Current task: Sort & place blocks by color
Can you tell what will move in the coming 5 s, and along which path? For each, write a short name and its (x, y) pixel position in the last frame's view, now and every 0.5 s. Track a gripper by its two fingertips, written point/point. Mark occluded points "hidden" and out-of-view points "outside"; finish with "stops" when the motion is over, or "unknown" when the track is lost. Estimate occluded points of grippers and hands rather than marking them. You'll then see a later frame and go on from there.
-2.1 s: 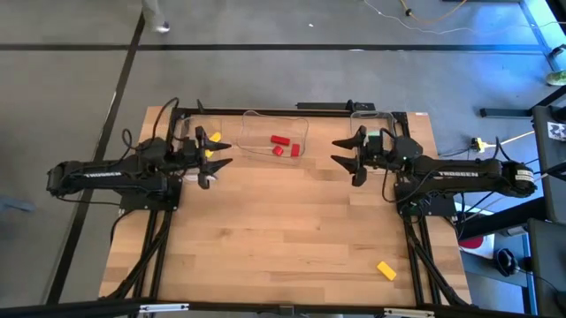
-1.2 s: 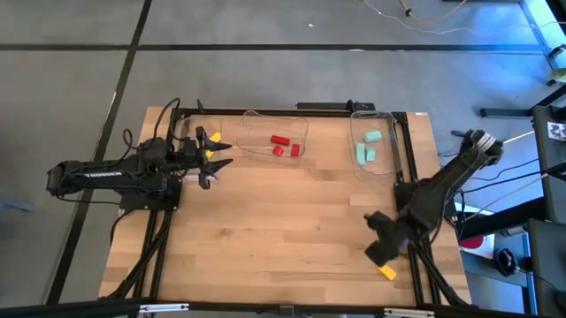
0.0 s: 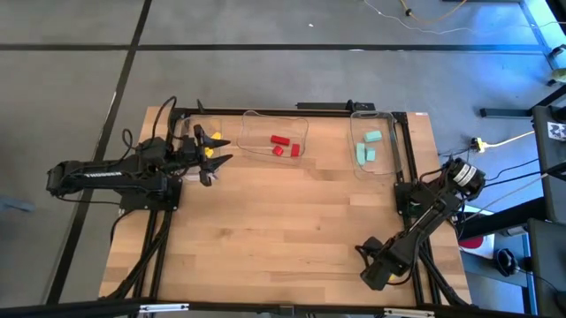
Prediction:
yellow block: (386, 271) (343, 233) (300, 195) (277, 163) (277, 163) (275, 161) (275, 161) (275, 160) (266, 156) (237, 151) hidden
robot's left gripper: (230, 142)/(232, 154) (230, 142)/(232, 154) (230, 143)/(232, 154) (235, 146)/(237, 157) (255, 153)/(255, 165) (267, 157)/(267, 169) (280, 161)/(280, 173) (280, 162)/(280, 168) (274, 159)/(274, 166) (240, 151)/(241, 157) (236, 146)/(238, 153)
robot's right gripper: (380, 274)/(390, 264) (366, 261)/(368, 254) (296, 214)/(295, 206) (276, 168)/(276, 160) (276, 167)/(276, 159) (276, 166)/(276, 158) (274, 167)/(274, 159) (274, 168)/(274, 160) (278, 170)/(277, 151) (313, 161)/(316, 142) (319, 165)/(320, 144)

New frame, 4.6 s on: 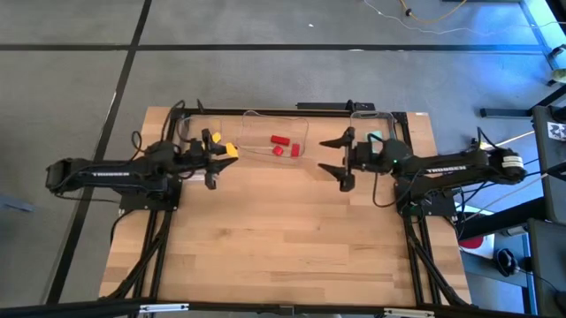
yellow block: (231, 150) hidden hidden hidden hidden hidden (211, 140) stops
robot's left gripper: (237, 150)/(238, 157) (234, 141)/(236, 147) (197, 143)/(203, 145) (199, 145)/(207, 148) (201, 138)/(212, 143) (241, 143)/(245, 157) (238, 154)/(237, 169) (238, 155)/(237, 170) (227, 150)/(228, 160) (224, 176)/(224, 176) (222, 185)/(222, 185)

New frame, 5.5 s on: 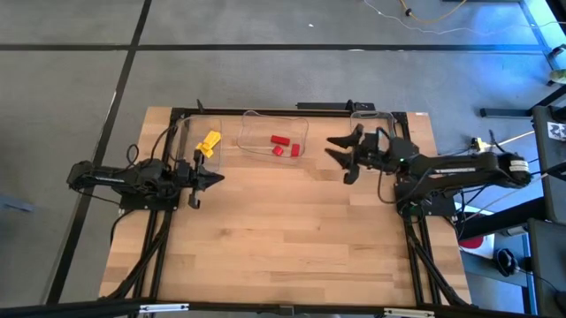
robot's right gripper: (324, 150)/(326, 139) (347, 153)/(347, 152) (355, 161)/(355, 161) (351, 173)/(351, 173) stops

